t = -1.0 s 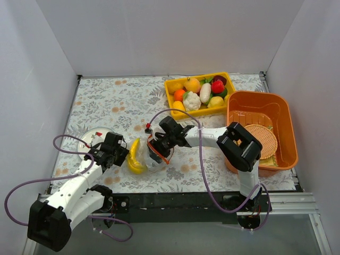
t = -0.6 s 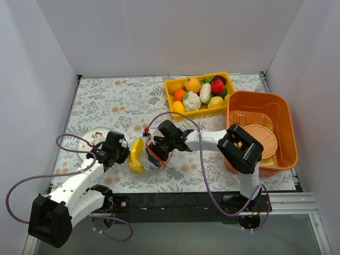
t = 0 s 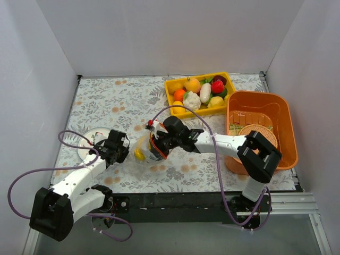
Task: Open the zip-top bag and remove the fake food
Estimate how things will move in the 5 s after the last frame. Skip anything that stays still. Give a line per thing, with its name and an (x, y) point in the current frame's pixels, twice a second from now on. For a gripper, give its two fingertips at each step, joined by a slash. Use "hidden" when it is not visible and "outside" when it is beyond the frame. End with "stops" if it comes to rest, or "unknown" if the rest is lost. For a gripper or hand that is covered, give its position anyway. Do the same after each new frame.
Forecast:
yellow banana bunch: (144, 150) (159, 139) (159, 132) (157, 132) (152, 134) (168, 87) (184, 79) (199, 73) (203, 74) (203, 80) (202, 92)
clear zip-top bag with orange seal: (147, 151) (147, 145) (143, 136) (143, 132) (144, 125) (139, 122) stops
robot's left gripper: (126, 153)/(126, 153) (121, 141)/(122, 141) (120, 128)/(120, 127) (122, 119)/(123, 118) (119, 113)/(119, 112) (110, 109)/(110, 108) (111, 109)/(111, 108) (112, 108)/(112, 108) stops
robot's right gripper: (148, 160)/(149, 158) (157, 152)/(158, 151) (161, 146)/(162, 144) (161, 147)/(162, 145) (160, 150)/(160, 147) (166, 105)/(167, 103) (198, 90)/(200, 89) (202, 82)/(204, 82) (199, 84)/(200, 83) (198, 92)/(200, 91) (199, 92)/(202, 90)

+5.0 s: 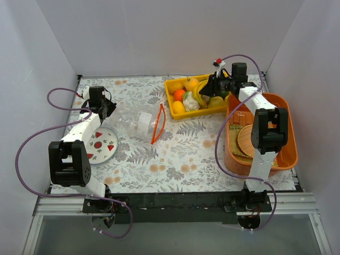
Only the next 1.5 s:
robot's left gripper: (113, 107)/(113, 107) (114, 108)/(115, 107) (108, 112)/(119, 98) (143, 113)/(160, 106)
robot's right gripper: (199, 92)/(202, 90) (199, 94)/(204, 91) (192, 88)/(203, 83) (193, 110)/(206, 104)

